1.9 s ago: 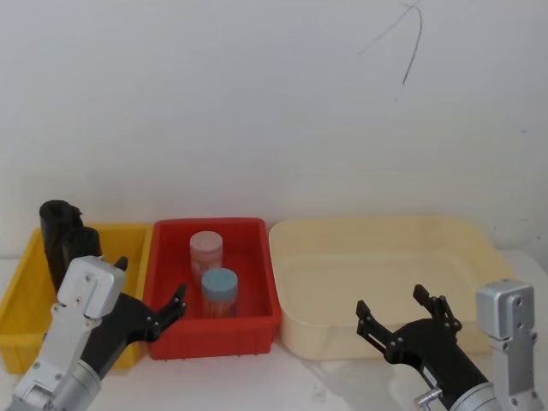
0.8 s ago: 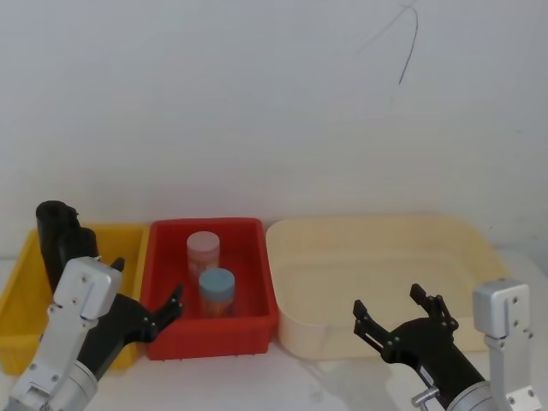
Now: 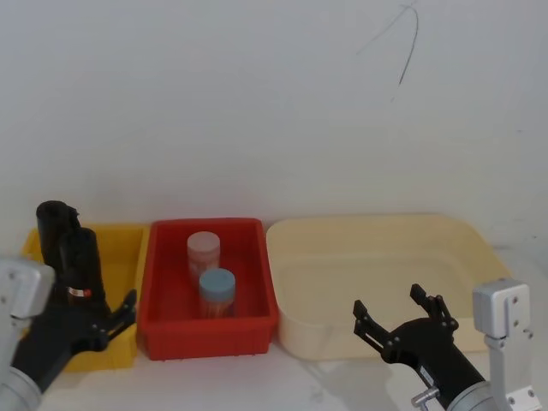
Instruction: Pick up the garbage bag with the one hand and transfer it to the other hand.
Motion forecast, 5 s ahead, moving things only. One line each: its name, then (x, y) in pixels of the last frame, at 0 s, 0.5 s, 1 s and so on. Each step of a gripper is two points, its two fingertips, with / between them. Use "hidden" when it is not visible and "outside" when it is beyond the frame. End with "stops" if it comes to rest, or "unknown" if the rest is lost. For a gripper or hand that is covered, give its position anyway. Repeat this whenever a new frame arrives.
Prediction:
black garbage bag roll: (87, 283) (87, 283) (87, 283) (87, 283) (87, 283) (86, 282) (95, 266) (131, 206) (184, 187) (232, 201) (260, 221)
robot's left gripper: (84, 273)/(143, 295) (60, 259)/(118, 279) (54, 259)/(111, 278) (55, 261)/(111, 279) (61, 259)/(114, 278) (70, 261)/(108, 274) (88, 246)/(113, 256) (123, 184)/(144, 197) (185, 160)/(203, 174) (238, 178)/(252, 194) (267, 196)/(278, 215)
robot's right gripper: (358, 304)/(413, 288) (358, 304)/(413, 288) (358, 304)/(413, 288) (358, 304)/(413, 288) (358, 304)/(413, 288) (358, 304)/(413, 288) (358, 304)/(413, 288) (358, 304)/(413, 288) (348, 298)/(401, 279) (322, 296)/(368, 269) (293, 293)/(334, 262)

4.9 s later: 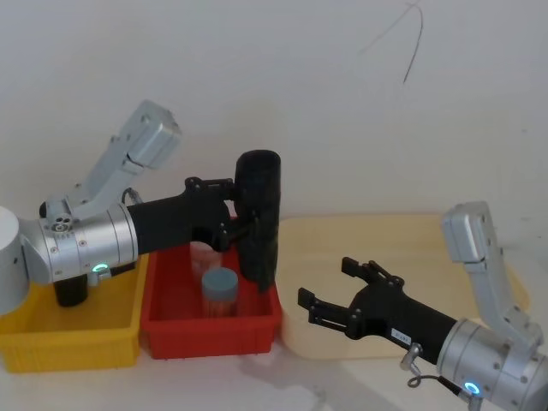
black garbage bag roll: (258, 218) (271, 231) (280, 241) (280, 245) (279, 248) (277, 248) (293, 254) (308, 256) (325, 239) (352, 221) (319, 252)
robot's left gripper: (263, 193)/(275, 211) (277, 206)/(287, 225) (287, 212)/(297, 232) (293, 219)/(302, 238) (293, 221)/(302, 241) (290, 221)/(298, 241) (289, 222)/(297, 241) (285, 212)/(301, 251) (256, 198)/(280, 246) (202, 180)/(232, 224) (166, 171)/(199, 212)
robot's right gripper: (297, 293)/(339, 262) (282, 296)/(321, 264) (268, 295)/(306, 263) (248, 291)/(286, 259) (239, 291)/(278, 262) (242, 293)/(276, 270) (247, 291)/(271, 276) (247, 284)/(271, 270) (264, 264)/(288, 253) (299, 243)/(324, 236) (333, 224)/(374, 217)

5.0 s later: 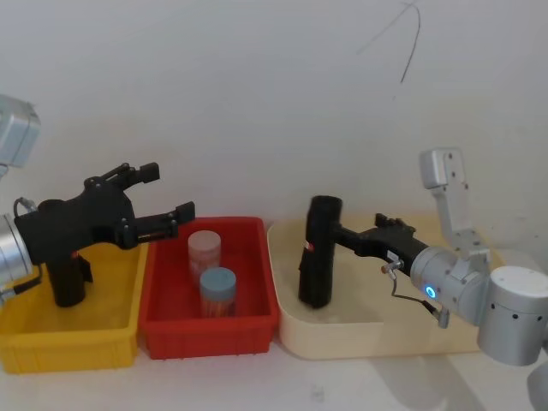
black garbage bag roll: (319, 252) (305, 251) stops
robot's left gripper: (166, 171)/(199, 212) (155, 169)/(190, 210) (152, 169)/(187, 209) stops
robot's right gripper: (333, 224)/(374, 217) (366, 199)/(414, 192) (356, 203)/(405, 192) (304, 232)/(351, 213) (216, 252)/(264, 228) (170, 264)/(219, 237) (155, 278)/(202, 250) (165, 281)/(211, 254) (189, 280)/(232, 255) (199, 294)/(241, 268) (200, 298)/(243, 273)

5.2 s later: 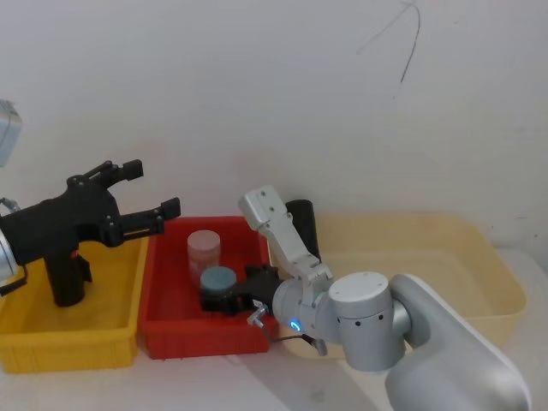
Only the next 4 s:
toothpick jar with blue lid: (218, 295) (220, 293) (225, 277) (246, 238) (324, 198) (361, 274) (348, 286) stops
robot's left gripper: (151, 168)/(186, 208) (151, 168)/(186, 208) (151, 168)/(186, 208) (151, 168)/(186, 208) (151, 168)/(186, 208) (151, 168)/(186, 208) (151, 169)/(186, 209) (154, 178)/(189, 217) (155, 181)/(190, 219)
robot's right gripper: (201, 294)/(244, 270) (203, 281)/(235, 266) (204, 280)/(234, 268) (237, 217)/(268, 212) (319, 178)/(351, 178) (338, 189)/(385, 188) (304, 203)/(353, 192) (250, 232)/(301, 212) (230, 244)/(283, 222)

